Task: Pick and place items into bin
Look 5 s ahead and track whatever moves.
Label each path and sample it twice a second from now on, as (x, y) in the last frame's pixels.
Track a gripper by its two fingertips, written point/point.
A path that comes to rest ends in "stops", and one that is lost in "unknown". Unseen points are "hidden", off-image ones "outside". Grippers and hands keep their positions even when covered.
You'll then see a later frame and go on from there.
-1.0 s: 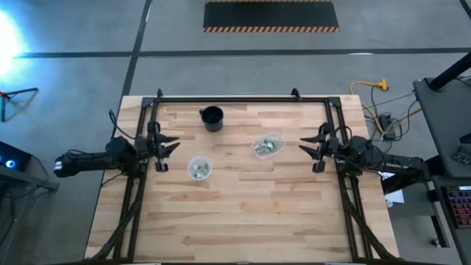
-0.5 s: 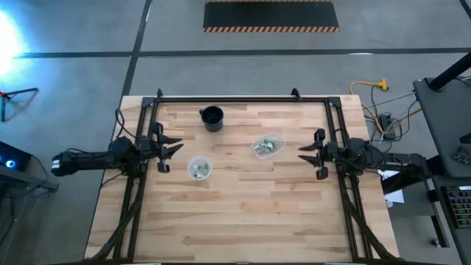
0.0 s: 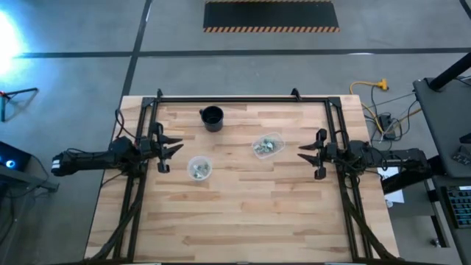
robot's left gripper: (184, 142)/(184, 145) (186, 151)/(186, 154) stops

